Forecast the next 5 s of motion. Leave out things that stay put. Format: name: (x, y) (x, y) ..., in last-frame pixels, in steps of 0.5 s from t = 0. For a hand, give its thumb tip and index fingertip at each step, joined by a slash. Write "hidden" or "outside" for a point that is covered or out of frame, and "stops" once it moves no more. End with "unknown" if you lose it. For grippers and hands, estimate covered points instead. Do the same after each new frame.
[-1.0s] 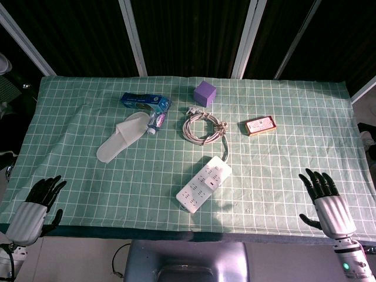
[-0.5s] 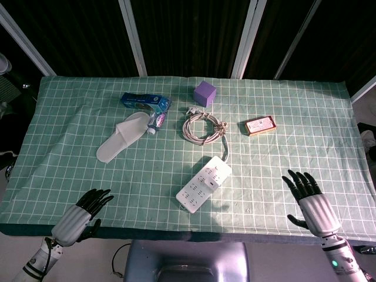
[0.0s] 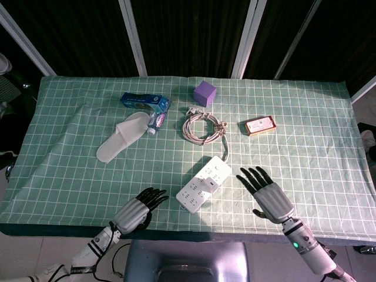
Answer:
left robot hand: (150, 213)/(169, 197) (179, 216)/(199, 200) (186, 216)/(205, 202) (184, 217)/(202, 203) (183, 218)/(201, 204) (183, 218)/(201, 204) (183, 218)/(201, 204) (183, 218)/(201, 204) (183, 219)/(201, 205) (183, 220)/(202, 206) (180, 216)/(200, 202)
right robot hand: (253, 210)/(236, 176) (233, 204)/(215, 170) (226, 202)/(205, 171) (218, 200)/(195, 174) (212, 196)/(192, 176) (211, 193)/(194, 178) (211, 192)/(198, 179) (211, 192)/(198, 178) (211, 192)/(198, 178) (214, 193)/(202, 176) (250, 191)/(238, 175)

